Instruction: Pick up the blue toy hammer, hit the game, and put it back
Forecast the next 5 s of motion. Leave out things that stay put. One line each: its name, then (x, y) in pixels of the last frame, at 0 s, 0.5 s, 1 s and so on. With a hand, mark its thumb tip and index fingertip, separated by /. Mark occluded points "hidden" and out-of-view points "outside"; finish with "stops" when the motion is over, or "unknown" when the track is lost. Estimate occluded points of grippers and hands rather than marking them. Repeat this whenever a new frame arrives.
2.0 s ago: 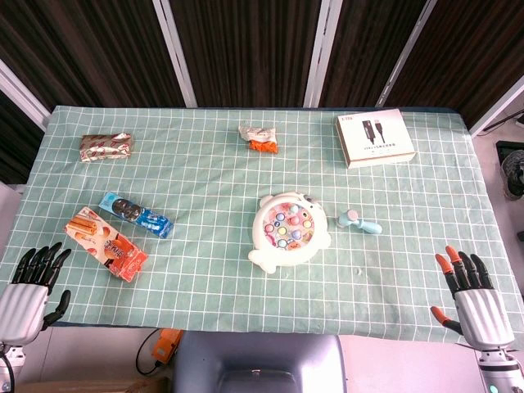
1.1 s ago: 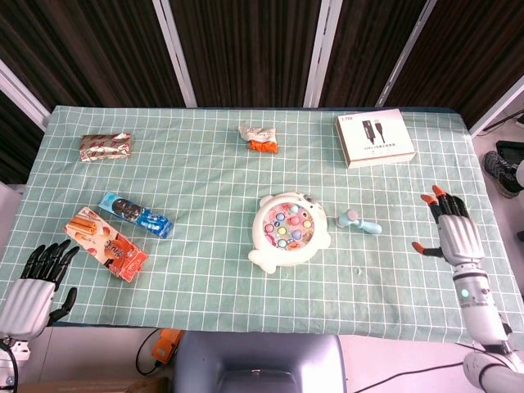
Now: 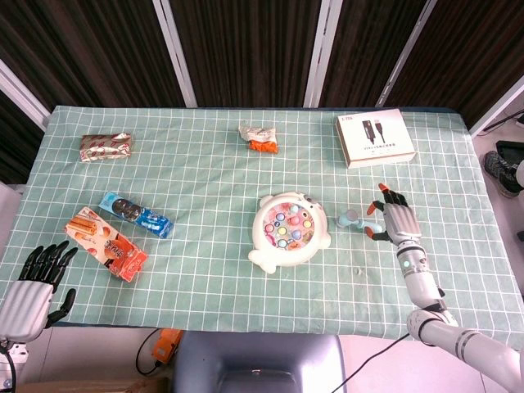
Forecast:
right hand: (366, 228)/(368, 213) (359, 227)/(361, 214) (355, 228)/(358, 214) (354, 227)/(357, 215) (354, 227)/(356, 215) stops

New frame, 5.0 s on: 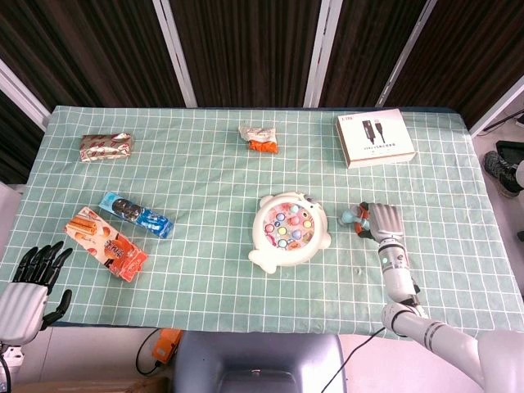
blue toy hammer: (360, 219) (362, 216) (355, 210) (327, 214) (304, 228) (305, 225) (304, 223) (304, 224) (305, 213) stops
right hand: (356, 223)/(360, 215) (357, 221)/(364, 213) (351, 215)/(358, 207) (325, 221)/(329, 212) (304, 235)/(304, 223) (306, 233)/(304, 221) (305, 232)/(302, 220) (305, 233)/(302, 221) (306, 223)/(305, 210) stops

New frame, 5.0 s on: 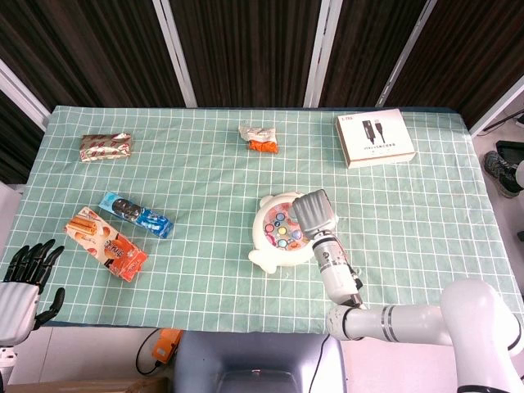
blue toy hammer: (304, 214) (306, 206) (307, 204) (309, 203) (325, 210) (357, 228) (374, 234) (372, 234) (374, 233) (377, 233) (380, 233)
right hand: (305, 223)/(301, 210) (305, 215)/(303, 202) (306, 213)/(304, 200) (308, 212)/(307, 199) (323, 218)/(323, 205) (354, 234)/(355, 223) (371, 241)/(372, 229) (368, 242)/(371, 229) (371, 240)/(373, 228) (374, 239)/(376, 228) (376, 238)/(379, 227)

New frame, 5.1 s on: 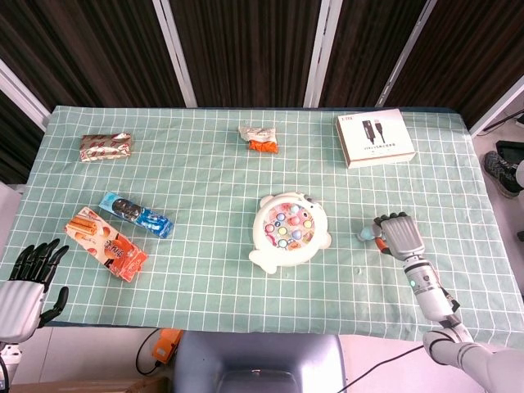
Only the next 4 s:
right hand: (377, 238)/(379, 227) (380, 241)/(380, 228) (382, 240)/(382, 226) (385, 238)/(385, 225) (387, 237)/(386, 223) (387, 237)/(386, 220) (390, 240)/(388, 219) (395, 259)/(392, 218) (422, 296)/(430, 244)

